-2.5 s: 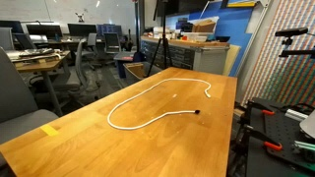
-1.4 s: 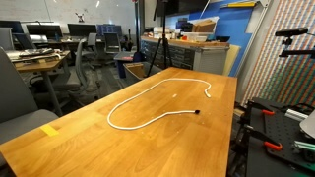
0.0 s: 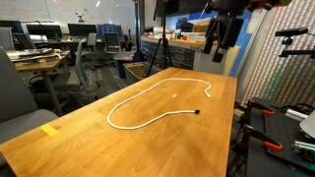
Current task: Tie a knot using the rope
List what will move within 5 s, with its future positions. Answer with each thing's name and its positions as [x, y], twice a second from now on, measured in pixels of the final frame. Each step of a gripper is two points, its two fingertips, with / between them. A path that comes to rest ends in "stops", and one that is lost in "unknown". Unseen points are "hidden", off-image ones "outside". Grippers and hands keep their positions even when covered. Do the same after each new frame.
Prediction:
white rope: [157, 102] [157, 102] [157, 102] [157, 102] [157, 102] [158, 102] [159, 102] [163, 99] [168, 97] [171, 96] [171, 96]
gripper: [206, 54]/[215, 62] [207, 64]/[216, 74] [196, 85]/[204, 98] [204, 102]/[211, 115] [201, 107]/[205, 118] [192, 111]/[193, 119] [193, 115]/[193, 115] [205, 105]/[205, 106] [219, 102]/[216, 105] [235, 95]/[232, 103] [230, 94]/[224, 100]

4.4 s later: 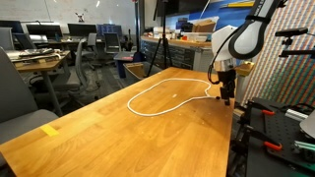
white rope: [171, 96] [171, 96] [171, 96] [171, 96] [172, 95] [172, 95] [172, 95] [171, 95] [169, 95] [166, 96] [162, 101]
gripper: [231, 98]/[227, 105] [234, 93]/[229, 101] [220, 91]/[211, 94] [219, 94]/[206, 97] [215, 97]/[207, 98] [215, 93]/[203, 92] [212, 93]/[201, 93] [202, 93]/[200, 93] [192, 88]/[191, 88] [169, 77]/[168, 77] [136, 99]/[135, 100]

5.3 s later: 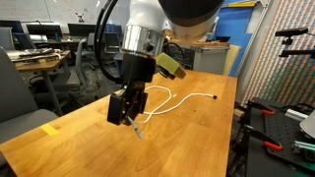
white rope: [158, 105] [156, 110] [154, 115] [153, 118] [153, 118] [153, 118] [152, 118] [148, 118] [146, 118] stops
gripper: [126, 131]/[125, 132] [163, 126]/[161, 133] [190, 92]/[192, 102] [208, 84]/[209, 92] [211, 91]/[210, 100] [213, 97]/[210, 102] [209, 98]/[209, 98] [185, 86]/[185, 87] [147, 75]/[146, 75] [138, 102]/[136, 103] [145, 95]/[140, 100]

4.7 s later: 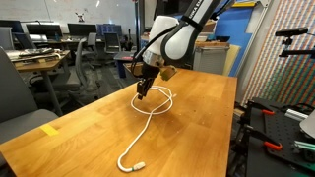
gripper: [143, 96]/[140, 99] [147, 94]/[142, 102] [153, 81]/[152, 92] [159, 80]/[159, 90] [164, 68]/[164, 77] [166, 68]/[166, 77] [159, 77]/[158, 86] [159, 76]/[158, 85] [166, 78]/[163, 86] [169, 81]/[165, 88] [168, 77]/[163, 83]

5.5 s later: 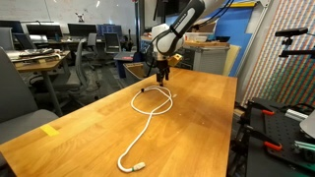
white rope: [145, 118] [145, 118] [145, 118] [147, 117] [148, 114] [151, 110] [151, 112] stops
gripper: [167, 80]/[162, 86] [167, 81]/[162, 87] [166, 86]/[163, 89] [165, 87]/[165, 87] [161, 83]/[161, 83] [156, 66]/[155, 67] [156, 72]/[156, 72] [164, 83]/[164, 84] [180, 94]/[181, 99] [197, 101]/[196, 110] [199, 92]/[196, 99]

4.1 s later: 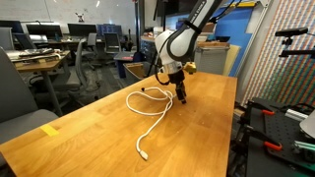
gripper: [185, 98]/[185, 104] [201, 101]/[200, 109] [197, 84]/[193, 90] [194, 64]/[187, 67] [186, 73]/[179, 80] [168, 74]/[163, 81] [156, 75]/[153, 82] [150, 77]/[146, 84] [147, 79]/[144, 86] [145, 83]/[142, 89] [148, 89]/[146, 95]

